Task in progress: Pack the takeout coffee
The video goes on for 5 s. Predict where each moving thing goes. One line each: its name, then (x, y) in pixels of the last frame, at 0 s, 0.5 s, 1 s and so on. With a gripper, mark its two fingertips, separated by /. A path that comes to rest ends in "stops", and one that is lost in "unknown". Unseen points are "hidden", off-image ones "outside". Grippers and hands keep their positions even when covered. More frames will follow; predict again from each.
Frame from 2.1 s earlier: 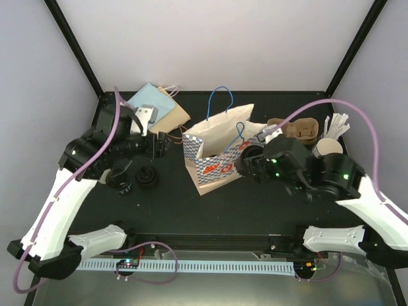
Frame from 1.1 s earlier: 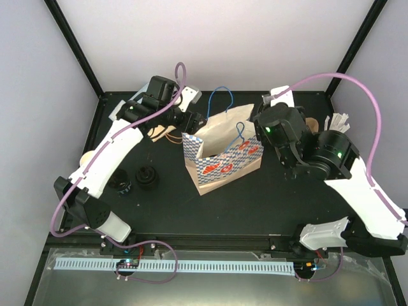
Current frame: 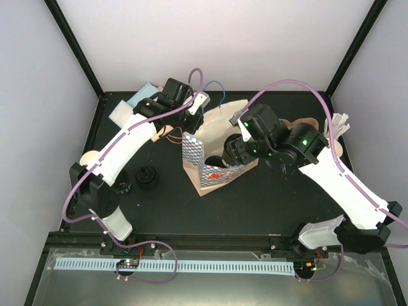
checkered paper bag with blue handles: (219, 148) (215, 159) (213, 175) (216, 185) (218, 193) (221, 193) (223, 196) (226, 199) (229, 202) (230, 203) (232, 202)
black lidded coffee cup: (233, 150) (225, 171) (220, 184) hidden (229, 205) (235, 198) (240, 196) (243, 197) (247, 198) (250, 199) (251, 200)
black lidded coffee cup: (215, 165) (210, 174) (201, 185) (203, 194) (205, 195) (205, 193) (206, 195) (209, 199) (214, 204) (216, 206) (217, 206)
brown pulp cup carrier: hidden hidden (212, 181) (216, 186) (218, 189) (220, 188) (222, 189) hidden hidden hidden hidden
left gripper: (198, 129)/(196, 133) (192, 147)/(189, 150) (185, 167)/(182, 170) (185, 174)/(183, 177) (188, 181)/(186, 183) (192, 186)/(190, 188) (194, 188)/(191, 191) (200, 191)/(198, 194) (207, 195)/(205, 198) (210, 198)/(208, 201) (211, 201)/(209, 204)
right gripper: (236, 140)/(231, 159) (227, 161)/(223, 181) (220, 176)/(216, 195) (221, 192)/(217, 211) (222, 200)/(232, 212) (227, 194)/(244, 202) (231, 193)/(248, 200) (234, 194)/(252, 200) (238, 196)/(256, 200) (240, 198)/(259, 200) (242, 199)/(261, 200)

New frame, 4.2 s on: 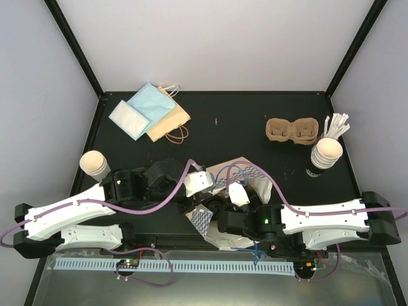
checkered paper bag with blue handles: (229, 204) (231, 203) (233, 201) (235, 200) (235, 200) (234, 200) (231, 198) (218, 186) (203, 175) (197, 171) (195, 172)
black lidded coffee cup: (249, 199) (250, 199) (252, 200) (254, 200) (254, 200) (254, 200) (252, 195) (239, 181) hidden hidden hidden
black lidded coffee cup: (215, 206) (217, 206) (218, 206) (219, 207) (219, 207) (219, 207) (219, 205) (210, 195) (200, 189) stops
left gripper: (209, 196)/(207, 200) (210, 199)/(208, 202) (212, 202)/(210, 205) (213, 205)/(211, 208) (213, 205)/(211, 208) (213, 205)/(211, 208) (211, 201)/(209, 204) (204, 182)/(202, 185) (187, 160)/(186, 162) (176, 148)/(175, 151) (172, 148)/(170, 151)
right gripper: (239, 198)/(258, 200) (241, 198)/(260, 200) (242, 199)/(262, 199) (244, 200)/(263, 199) (245, 200)/(264, 199) (245, 200)/(264, 198) (242, 197)/(261, 192) (231, 187)/(247, 176) (215, 189)/(227, 176) (210, 183)/(223, 172) (214, 186)/(227, 175)

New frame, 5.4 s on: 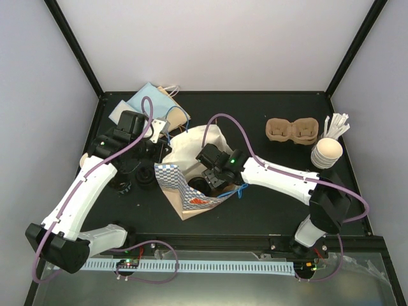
checkered paper bag with blue handles: (196, 172) (198, 172) (199, 172) (200, 172) (205, 177) (212, 180) (214, 179) (214, 178) (214, 176) (218, 190) (220, 198)
black lidded coffee cup: (199, 187) (199, 187) (198, 187) (199, 187) (204, 193) (208, 197) (212, 196) (213, 195) (211, 193) (211, 200) (210, 202)
brown pulp cup carrier: (211, 184) (211, 184) (211, 184) (212, 185) (217, 190) (220, 193) (222, 192) (222, 191) (221, 195) (223, 196) (227, 190)
left gripper: (172, 149)/(171, 151) (174, 149)/(173, 152) (175, 149)/(173, 152) (176, 149)/(174, 152) (179, 152)/(178, 155) (189, 160)/(187, 162) (198, 157)/(196, 160) (205, 156)/(202, 159) (197, 156)/(194, 159) (192, 173)/(189, 175) (188, 192)/(185, 194)
right gripper: (215, 187)/(228, 177) (215, 188)/(228, 178) (217, 186)/(230, 178) (218, 187)/(232, 178) (223, 191)/(237, 183) (227, 194)/(242, 186) (227, 196)/(239, 187) (226, 197)/(238, 188) (223, 203)/(235, 195) (222, 223)/(233, 223) (224, 220)/(232, 227)

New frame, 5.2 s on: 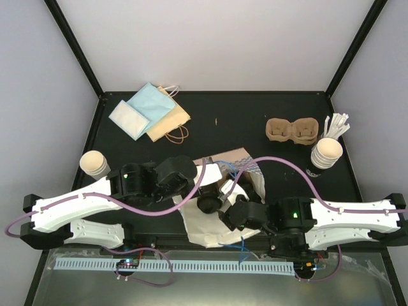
checkered paper bag with blue handles: (221, 199) (223, 204) (222, 188) (220, 169) (218, 156) (217, 150) stops
black lidded coffee cup: (247, 193) (250, 196) (245, 184) (239, 170) (235, 158) (233, 152) stops
black lidded coffee cup: (209, 201) (210, 206) (210, 198) (210, 187) (210, 175) (210, 168) stops
brown pulp cup carrier: (228, 187) (228, 190) (226, 183) (223, 176) hidden hidden hidden hidden hidden hidden hidden
left gripper: (186, 198)/(184, 200) (189, 200)/(186, 202) (194, 182)/(191, 184) (198, 160)/(195, 163) (198, 142)/(195, 144) (193, 137)/(189, 140) (182, 147)/(178, 154) (174, 157)/(169, 168) (170, 168)/(164, 181) stops
right gripper: (224, 215)/(232, 224) (228, 212)/(237, 220) (235, 190)/(242, 202) (243, 164)/(247, 182) (256, 145)/(258, 165) (275, 134)/(278, 152) (297, 131)/(303, 142) (312, 126)/(320, 132) (317, 121)/(326, 122) (319, 120)/(327, 120) (325, 117)/(328, 117)

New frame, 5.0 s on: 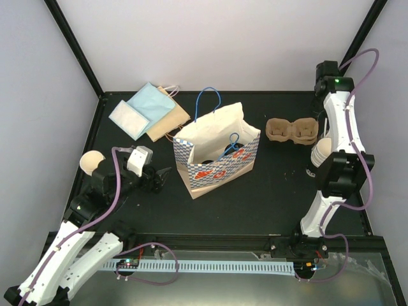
white wrapped straw: (326, 127) (326, 114) (302, 95) (259, 98) (242, 106) hidden hidden hidden hidden hidden hidden
left gripper: (172, 167)/(166, 181) (172, 168)/(166, 181) (173, 169)/(167, 182) (177, 171)/(170, 184) stops
right gripper: (325, 117)/(328, 117) (328, 103)/(330, 104) (313, 84)/(314, 87) (280, 86)/(280, 89) (258, 91)/(259, 93) (257, 88)/(257, 94) (302, 103)/(302, 112) (317, 118)/(324, 125) (320, 125)/(331, 127) stops

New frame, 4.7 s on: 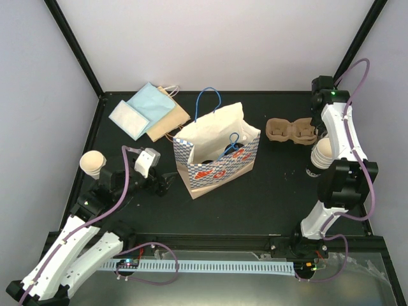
white wrapped straw: hidden hidden hidden hidden (330, 96) (322, 89) (268, 78) (254, 94) (237, 110) hidden hidden
right gripper: (322, 128)/(330, 128) (323, 127)/(328, 128) (324, 127)/(327, 128) (329, 114)/(332, 116) (335, 99)/(337, 100) (341, 81)/(342, 84) (301, 77)/(299, 81) (280, 87)/(279, 91) (257, 95)/(258, 99) (245, 117)/(251, 128) (258, 145)/(263, 163)

